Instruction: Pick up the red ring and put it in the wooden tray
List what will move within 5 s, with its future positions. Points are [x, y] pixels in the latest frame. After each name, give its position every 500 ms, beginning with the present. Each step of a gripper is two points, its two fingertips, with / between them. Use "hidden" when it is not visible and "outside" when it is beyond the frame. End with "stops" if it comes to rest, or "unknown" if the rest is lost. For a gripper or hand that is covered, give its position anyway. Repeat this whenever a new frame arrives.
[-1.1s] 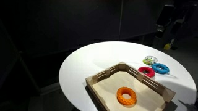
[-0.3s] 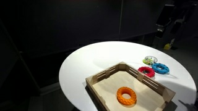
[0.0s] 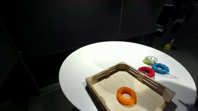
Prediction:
gripper: [173, 35]/[160, 38] [172, 37]/[159, 41] [173, 43]/[159, 46] [171, 52]/[158, 56] [168, 58]/[155, 63] [165, 61]/[152, 66] [161, 63]/[149, 68] [159, 64]/[148, 70] [158, 66]/[149, 71] [156, 67]/[150, 70] [155, 68]/[152, 70]

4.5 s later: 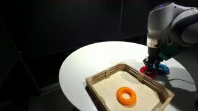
red ring: [148, 72] [148, 70] [147, 68] [141, 64] [135, 62] [135, 70] [135, 79] [138, 87] stops
gripper: [156, 67]/[150, 70] [155, 68]/[152, 70] [153, 65]/[150, 66] [148, 58]/[144, 59] [141, 59]/[137, 60] [139, 65]/[135, 67] [141, 72]/[138, 75] [147, 72]/[138, 78] [154, 65]/[143, 73] [160, 58]/[150, 64] [174, 41]/[163, 46]

